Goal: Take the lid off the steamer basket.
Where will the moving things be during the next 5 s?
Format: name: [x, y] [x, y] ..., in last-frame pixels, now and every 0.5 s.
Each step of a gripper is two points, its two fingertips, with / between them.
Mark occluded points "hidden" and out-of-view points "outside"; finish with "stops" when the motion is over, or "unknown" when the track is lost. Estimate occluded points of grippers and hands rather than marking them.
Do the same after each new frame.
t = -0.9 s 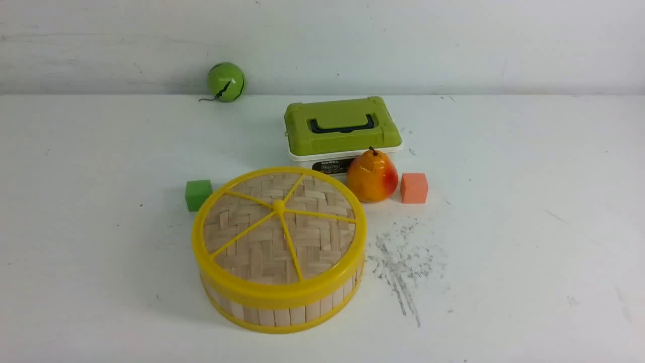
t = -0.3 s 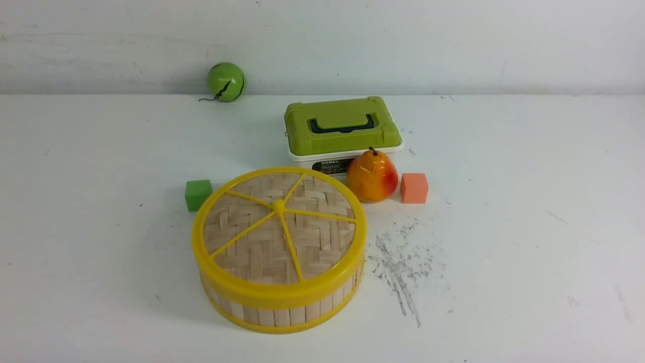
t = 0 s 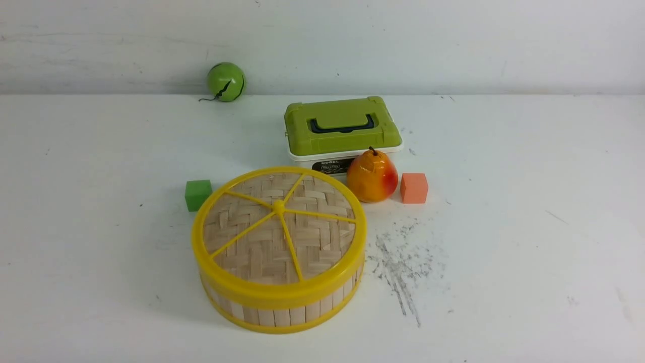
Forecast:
woven steamer lid with yellow rim: [279, 233] [279, 233] [279, 233] [279, 233] [279, 233] [279, 233] [279, 233] [279, 233] [298, 235] [313, 232] [385, 239]
bamboo steamer basket with yellow rims: [280, 257] [280, 257] [280, 257] [280, 257] [280, 257] [280, 257] [280, 257] [280, 257] [298, 258] [313, 253] [320, 250]
robot's right gripper: outside outside outside outside outside [547, 194]/[547, 193] [323, 175]/[333, 167] [260, 205]/[286, 187] [281, 211]/[289, 206] [310, 206]/[317, 201] [321, 179]/[329, 174]

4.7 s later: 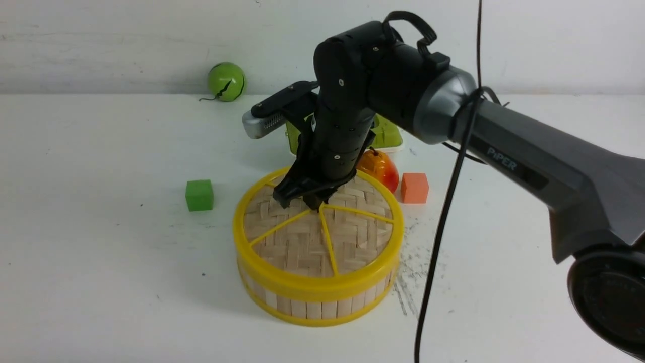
woven steamer lid with yellow rim: [319, 229] [429, 245] [540, 261] [510, 270] stops
robot's right gripper: [311, 206]/[319, 201] [357, 115]/[366, 109] [523, 226]/[532, 223] [502, 245]/[513, 243] [569, 188]/[602, 183] outside outside outside outside stops

